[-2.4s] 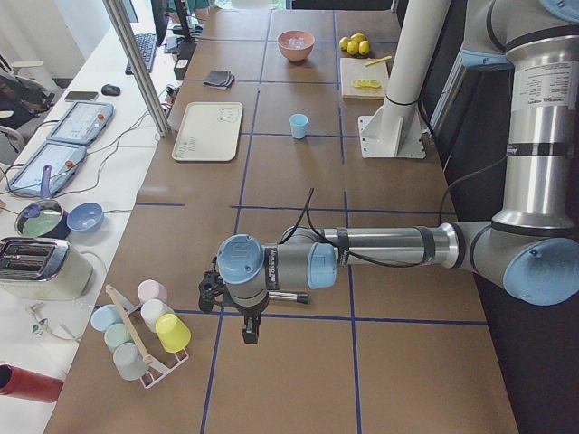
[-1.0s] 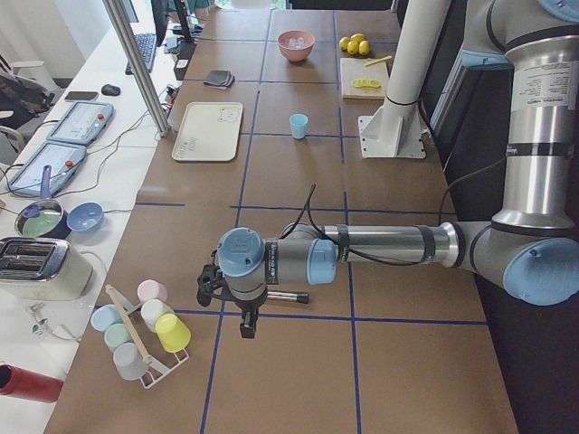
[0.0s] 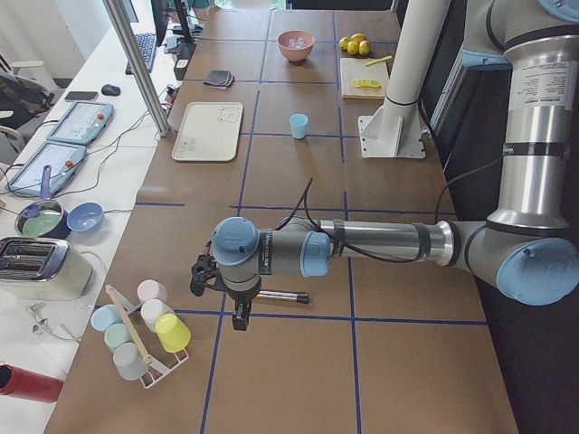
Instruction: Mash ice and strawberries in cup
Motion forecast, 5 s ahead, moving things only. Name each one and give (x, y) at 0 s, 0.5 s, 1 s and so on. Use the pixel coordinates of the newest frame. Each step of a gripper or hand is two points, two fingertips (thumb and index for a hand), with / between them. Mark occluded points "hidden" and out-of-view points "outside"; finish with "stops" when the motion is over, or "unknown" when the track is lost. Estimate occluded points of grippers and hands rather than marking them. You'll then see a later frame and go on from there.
robot's right gripper: (289, 6)/outside (297, 14)/(297, 8) (303, 22)/(303, 18) (305, 29)/(305, 24) (301, 36)/(302, 32) (300, 41)/(301, 37) stops

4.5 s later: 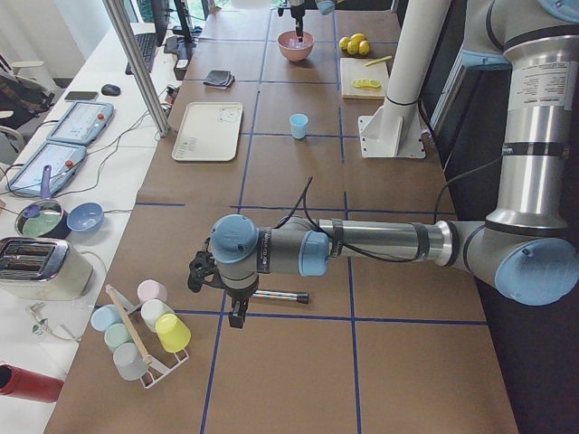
clear ice cube: (300, 43) (300, 43) (301, 38) (299, 35) (286, 44) (273, 53) (274, 69) (282, 88) (290, 107) (295, 117) (298, 119)
human hand: outside outside outside (56, 5)/(53, 9) (66, 9)/(63, 12) (76, 12)/(74, 15) (80, 15)/(77, 17) (82, 16)/(78, 19) stops
robot's right gripper: (300, 45)/(301, 40) (300, 45)/(301, 41) (300, 44)/(300, 42) (302, 33)/(302, 32) (286, 28)/(286, 26) (268, 45)/(268, 43) (277, 85)/(277, 83) (289, 108)/(289, 106) (293, 115)/(293, 112) (296, 117)/(296, 114) (298, 121)/(299, 112)

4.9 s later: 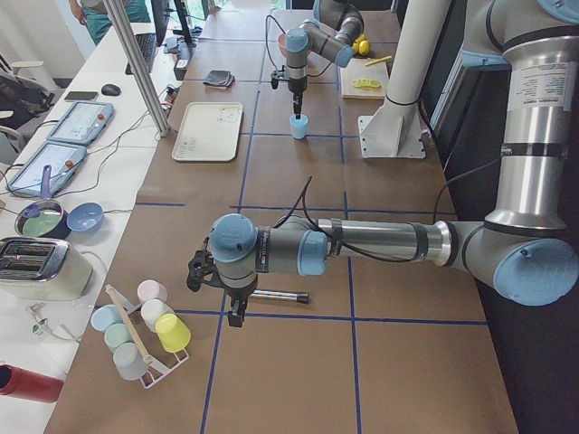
human hand: (83, 19)/(80, 22) (81, 18)/(77, 21) (79, 17)/(75, 21) (76, 16)/(73, 20) (70, 16)/(66, 18) (64, 15)/(59, 16) (59, 15)/(54, 15) (64, 15)/(60, 16) (70, 16)/(66, 18) (75, 17)/(72, 20) (79, 18)/(76, 22)
robot's left gripper: (240, 318)/(247, 284) (237, 318)/(245, 284) (235, 316)/(243, 282) (233, 312)/(241, 279) (232, 311)/(241, 278) (232, 310)/(240, 277) stops
robot's right gripper: (298, 120)/(299, 113) (299, 121)/(300, 109) (289, 108)/(291, 96) (282, 67)/(285, 58) (288, 43)/(289, 35) (293, 41)/(295, 34) (295, 46)/(296, 38) (296, 47)/(298, 40) (296, 49)/(298, 42) stops

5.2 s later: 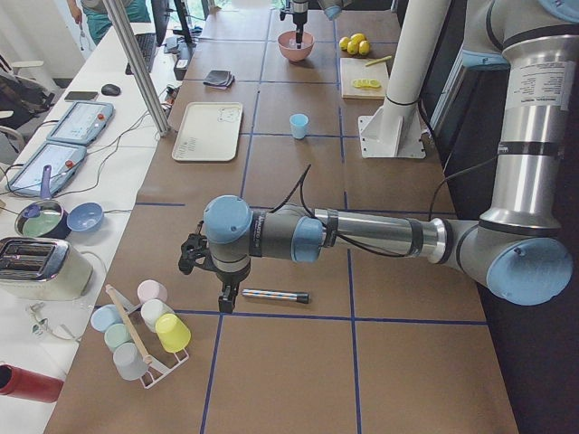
clear ice cube: (299, 47) (298, 45) (297, 43) (291, 42) (286, 43) (291, 70) (294, 91) (295, 109) (298, 116) (300, 118) hidden
robot's right gripper: (298, 51)/(300, 45) (298, 51)/(299, 46) (298, 45)/(298, 43) (297, 36)/(297, 35) (286, 46)/(286, 44) (289, 71)/(290, 69) (295, 99)/(295, 97) (295, 114)/(295, 111) (298, 118)/(298, 115) stops

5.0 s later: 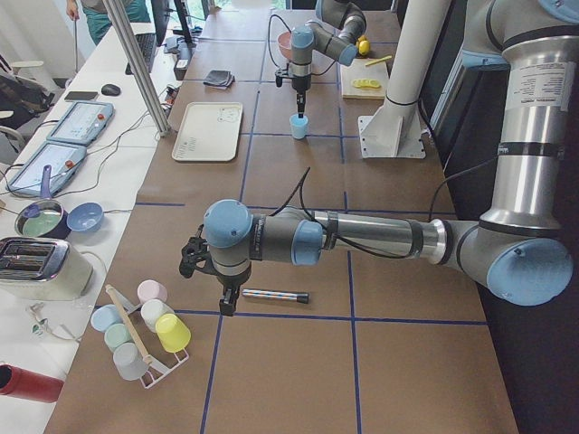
robot's right gripper: (301, 120)/(300, 115) (301, 120)/(300, 109) (299, 114)/(300, 102) (289, 69)/(292, 58) (290, 38)/(290, 27) (287, 32)/(288, 23) (284, 37)/(288, 28) (284, 43)/(287, 35) (289, 47)/(291, 38) stops

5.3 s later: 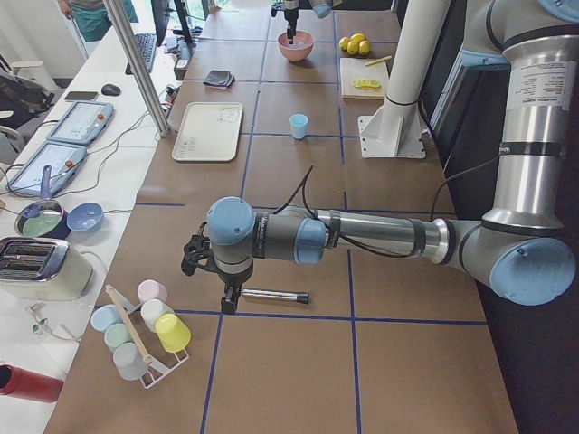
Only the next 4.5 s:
clear ice cube: (290, 45) (290, 45) (290, 45) (290, 45) (290, 44) (290, 44) (290, 43) (288, 51) (285, 62) (283, 71)
human hand: (71, 14)/(68, 18) (71, 14)/(68, 18) (71, 14)/(68, 18) (71, 14)/(68, 17) (69, 13)/(66, 16) (68, 12)/(64, 15) (66, 12)/(62, 15) (65, 12)/(60, 14) stops
robot's right gripper: (291, 47)/(293, 38) (292, 48)/(294, 41) (291, 48)/(293, 41) (289, 48)/(291, 41) (289, 47)/(291, 41) (290, 47)/(292, 41) (290, 45)/(291, 43) (289, 27)/(289, 25) (283, 39)/(283, 37) (283, 75)/(284, 72)

